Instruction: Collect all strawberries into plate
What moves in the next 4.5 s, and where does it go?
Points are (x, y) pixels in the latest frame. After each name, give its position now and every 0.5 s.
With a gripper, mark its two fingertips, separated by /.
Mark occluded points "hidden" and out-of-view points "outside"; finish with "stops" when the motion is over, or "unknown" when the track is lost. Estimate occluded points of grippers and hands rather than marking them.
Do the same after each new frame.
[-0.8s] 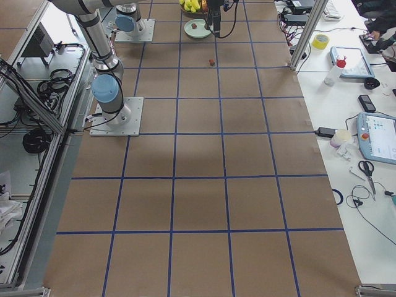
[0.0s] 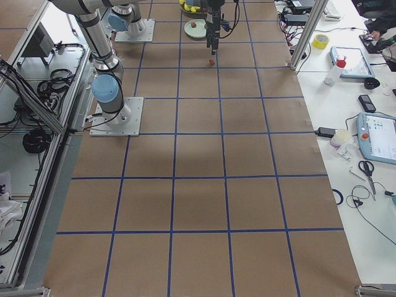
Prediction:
red strawberry: (212, 62) (212, 62) (213, 57) (214, 50) (213, 43) (209, 34) (205, 27) stops
robot's left gripper: (208, 48)/(213, 55) (209, 58)/(214, 64) (210, 62)/(213, 66) (213, 57)/(214, 59) (213, 38)/(213, 41) (208, 24)/(208, 27) (204, 24)/(204, 28) (209, 12)/(210, 20) outside outside

